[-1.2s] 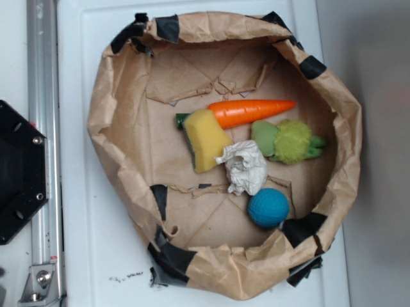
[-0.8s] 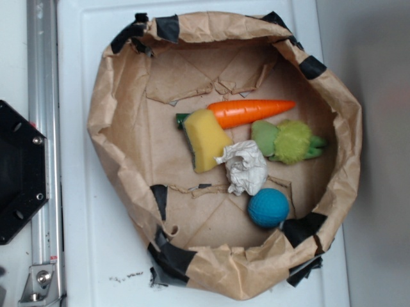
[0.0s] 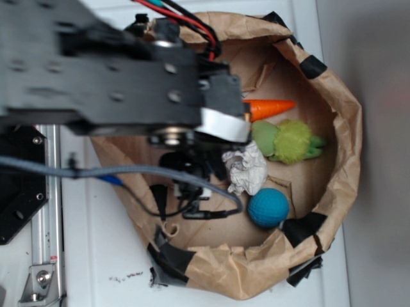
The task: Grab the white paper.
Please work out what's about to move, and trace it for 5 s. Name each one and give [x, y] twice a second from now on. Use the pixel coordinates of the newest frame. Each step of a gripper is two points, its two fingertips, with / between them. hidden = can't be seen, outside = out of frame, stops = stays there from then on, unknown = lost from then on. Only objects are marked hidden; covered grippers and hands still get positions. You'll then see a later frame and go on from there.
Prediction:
crumpled white paper: [245, 168] [245, 168] hidden hidden hidden hidden [234, 175] hidden hidden hidden hidden
blue ball: [268, 208] [270, 208] [276, 208] [279, 209] [281, 211] [277, 209] [268, 203] [263, 198] [265, 192] stops
yellow sponge: hidden hidden hidden hidden [197, 143] [197, 143] [197, 143] hidden hidden hidden [184, 127]
robot's right gripper: [204, 116]/[202, 185] [247, 148]/[241, 206] [248, 162]/[246, 197] [225, 154]/[225, 176] [228, 136]/[229, 192] [235, 135]/[238, 204] [236, 150]/[211, 207] [235, 177]/[190, 216] [233, 168]/[205, 198] [229, 144]/[215, 179] [215, 128]/[225, 172]

